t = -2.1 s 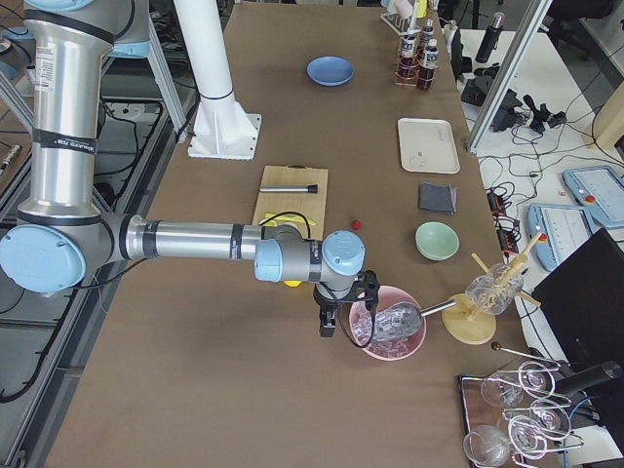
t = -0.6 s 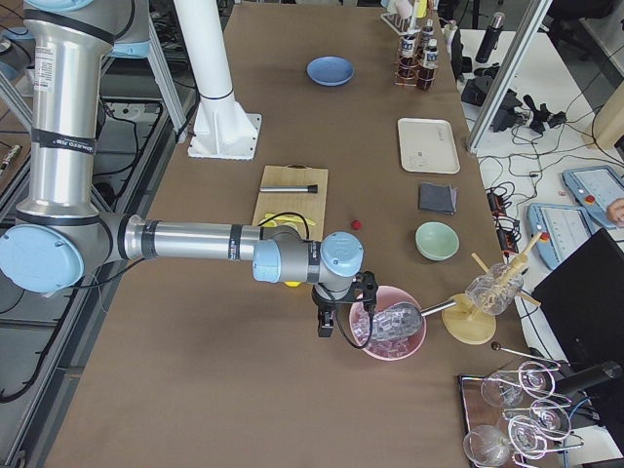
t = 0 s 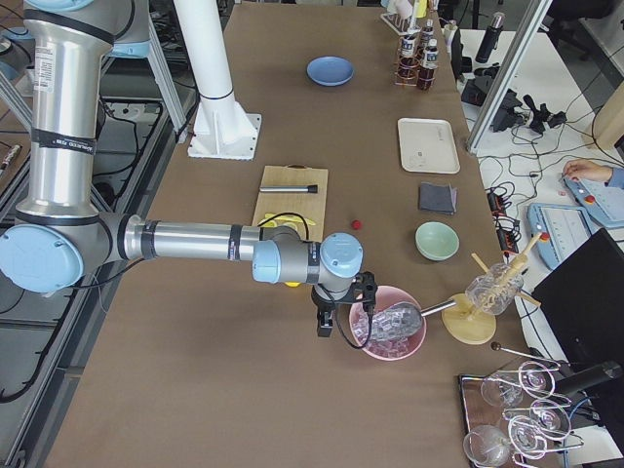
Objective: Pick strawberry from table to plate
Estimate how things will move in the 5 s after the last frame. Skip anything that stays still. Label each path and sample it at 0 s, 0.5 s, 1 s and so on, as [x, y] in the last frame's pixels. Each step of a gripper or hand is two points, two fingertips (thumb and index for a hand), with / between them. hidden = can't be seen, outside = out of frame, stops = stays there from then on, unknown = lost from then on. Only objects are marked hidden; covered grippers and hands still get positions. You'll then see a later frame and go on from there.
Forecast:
blue plate: [330, 70] [330, 70] [330, 70] [330, 70] [330, 70] [330, 70] [330, 70] [333, 80] [339, 98] [345, 115] [345, 128]
human hand: [569, 176]/[563, 174] [569, 163]/[563, 159] [569, 149]/[563, 144] outside outside outside outside outside outside outside outside
robot's left gripper: outside/[343, 1] outside outside [360, 5]/[354, 11] [352, 30]/[347, 35] [343, 54]/[338, 60] [338, 62]/[335, 65] [336, 66]/[335, 67] [344, 75]/[344, 75] [348, 104]/[347, 105] [345, 116]/[345, 117]
robot's right gripper: [321, 296]/[321, 329] [323, 295]/[323, 327] [337, 269]/[340, 300] [348, 247]/[350, 275] [347, 240]/[347, 266] [347, 239]/[346, 265] [347, 238]/[346, 264] [346, 237]/[346, 263] [346, 237]/[346, 263] [347, 236]/[347, 262] [356, 230]/[355, 255]

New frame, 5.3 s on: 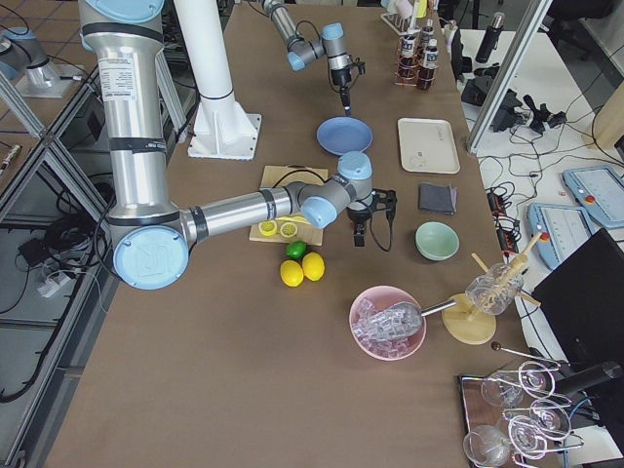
red strawberry: hidden hidden hidden hidden [356, 224] [357, 215] [360, 198] [362, 180] [360, 165] [353, 153] [346, 141]
robot's left gripper: [347, 116]/[347, 116] [361, 75]/[358, 82] [371, 24]/[364, 32] [359, 6]/[354, 13] outside/[347, 5] outside/[347, 5] outside/[347, 5] outside/[346, 5] outside/[344, 4] stops
robot's right gripper: [362, 222]/[361, 245] [362, 212]/[359, 235] [359, 209]/[357, 231] [356, 211]/[354, 231] [355, 213]/[353, 231] [356, 216]/[354, 232] [354, 219]/[354, 226] [363, 186]/[361, 192] [355, 152]/[351, 158] [346, 137]/[341, 141] [343, 132]/[339, 136]

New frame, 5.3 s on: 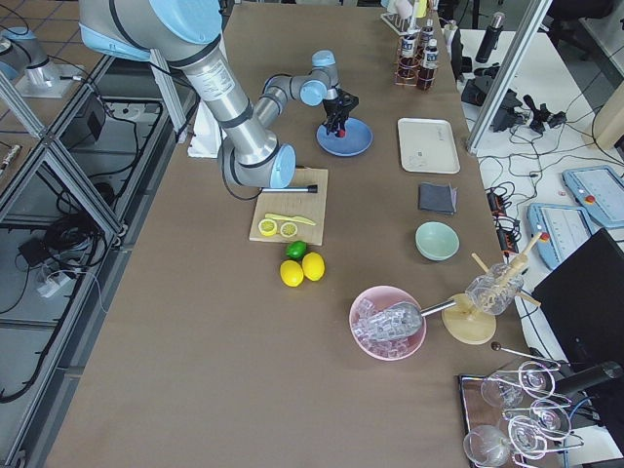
robot's right gripper: [342, 133]/[337, 137] [344, 136]/[339, 141] [353, 131]/[340, 143] [358, 138]/[348, 152] [369, 173]/[367, 190] [364, 226]/[369, 250] [339, 283]/[347, 314] [311, 335]/[317, 371] [312, 342]/[313, 380] [313, 337]/[313, 375] [313, 337]/[313, 375]

